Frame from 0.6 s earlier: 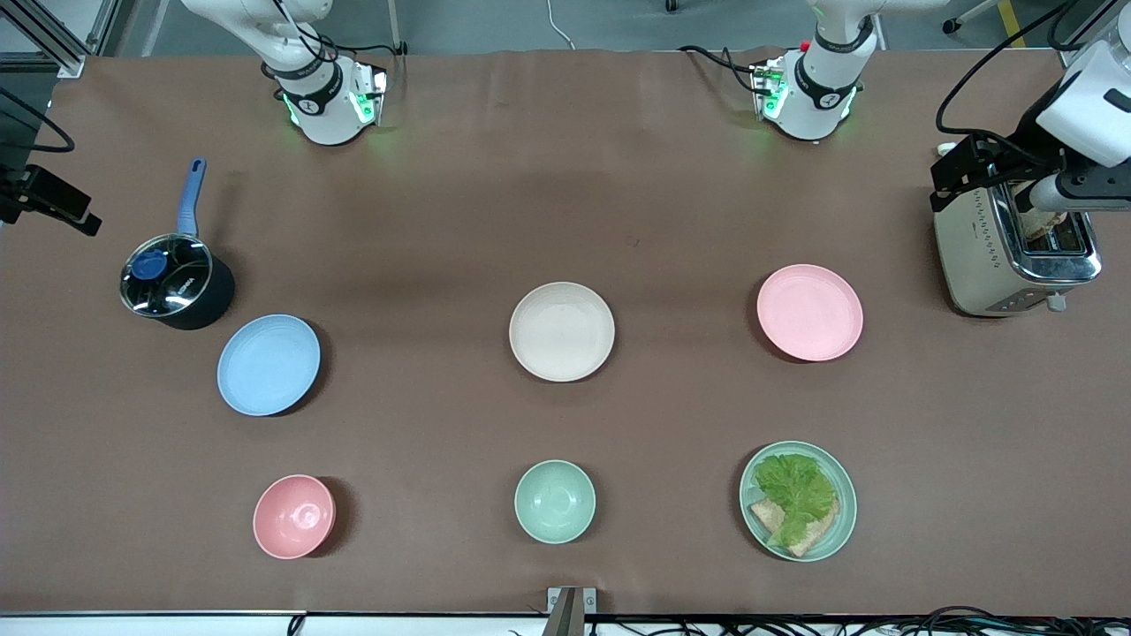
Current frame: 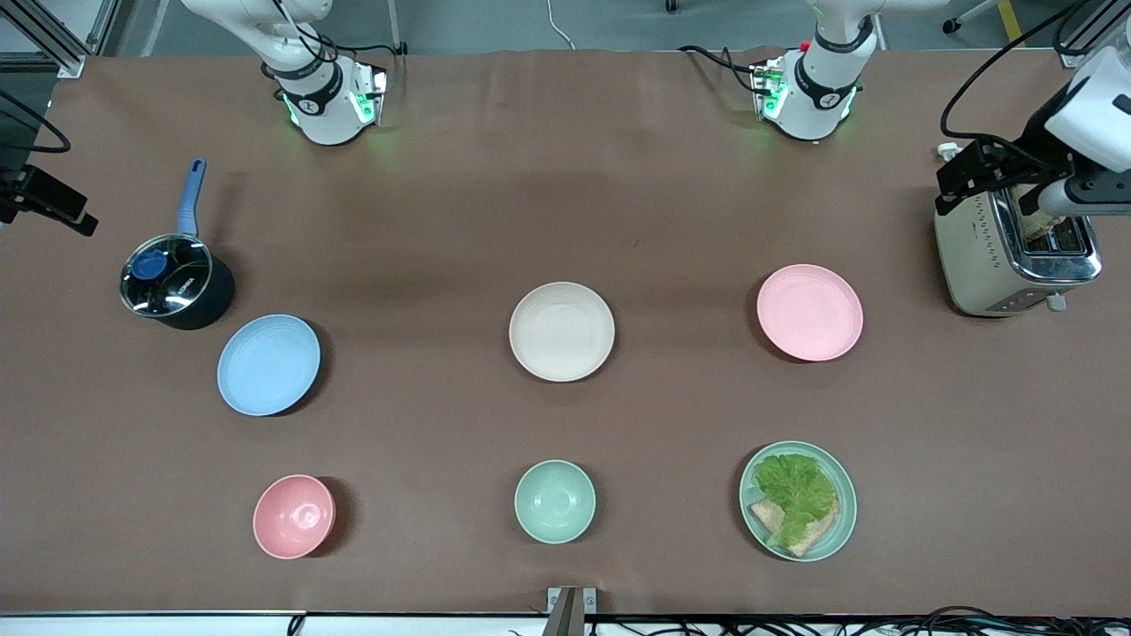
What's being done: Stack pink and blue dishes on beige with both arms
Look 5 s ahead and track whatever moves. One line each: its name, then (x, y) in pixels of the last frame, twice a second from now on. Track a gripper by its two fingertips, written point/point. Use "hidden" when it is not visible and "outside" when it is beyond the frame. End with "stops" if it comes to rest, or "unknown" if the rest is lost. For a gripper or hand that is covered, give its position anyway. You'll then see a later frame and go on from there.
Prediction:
pink plate: (809, 313) (809, 313) (809, 313) (808, 313) (806, 313) (801, 312) (747, 308) (636, 307) (587, 319) (576, 324) (566, 328)
blue plate: (269, 364) (269, 364) (269, 364) (269, 364) (269, 364) (269, 365) (259, 364) (238, 357) (264, 343) (364, 333) (464, 323)
robot's left gripper: (942, 209)/(1019, 209) (949, 259)/(1013, 259) (885, 305)/(936, 311) (854, 318)/(894, 322) (843, 320)/(864, 324) (848, 322)/(850, 323) (815, 316)/(817, 317) (673, 312)/(675, 312) (624, 316)/(626, 316) (607, 317)/(616, 316) (619, 313)/(660, 311)
robot's right gripper: (17, 217)/(91, 229) (18, 239)/(88, 246) (101, 319)/(142, 322) (184, 361)/(215, 359) (214, 362)/(234, 361) (228, 358)/(237, 358) (226, 362)/(228, 362) (180, 349)/(182, 349) (219, 328)/(221, 328) (322, 320)/(324, 320) (409, 310)/(411, 310)

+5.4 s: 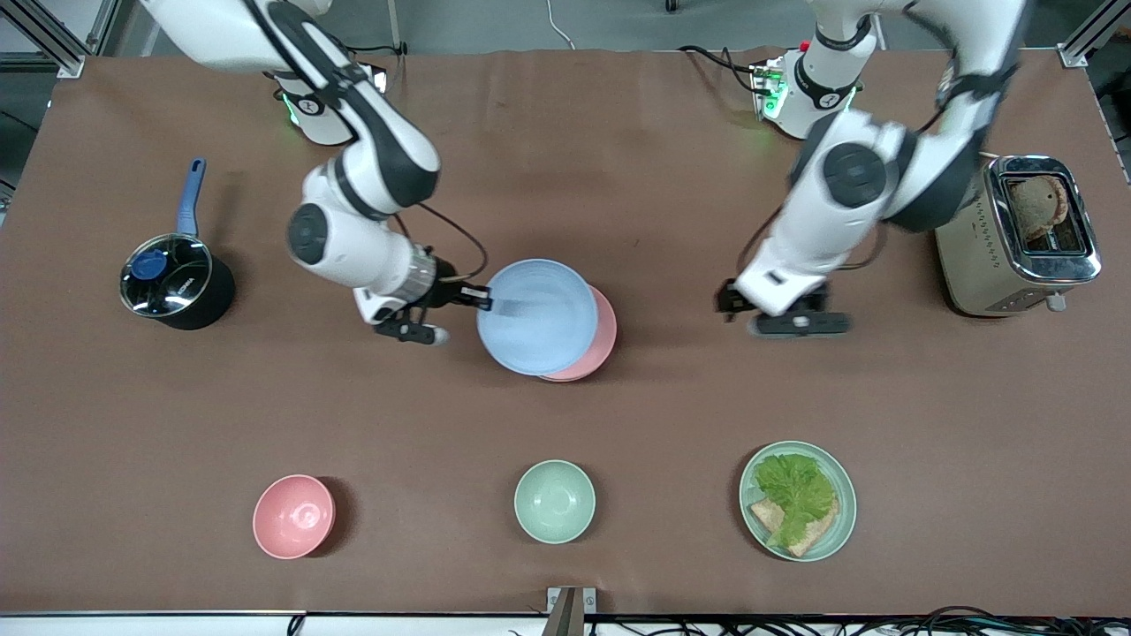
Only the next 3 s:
blue plate: (537, 316) (570, 316) (568, 320) stops
robot's left gripper: (731, 317)/(786, 316) (894, 273)/(967, 270) (993, 197)/(1077, 196) (1017, 167)/(1104, 167) (1011, 175)/(1095, 174) (996, 177)/(1079, 177) (989, 177)/(1071, 178)
robot's right gripper: (487, 304)/(489, 305) (525, 305)/(527, 305) (519, 303)/(528, 304) (462, 313)/(503, 316) (253, 290)/(311, 303) (80, 246)/(146, 262) (9, 219)/(86, 229)

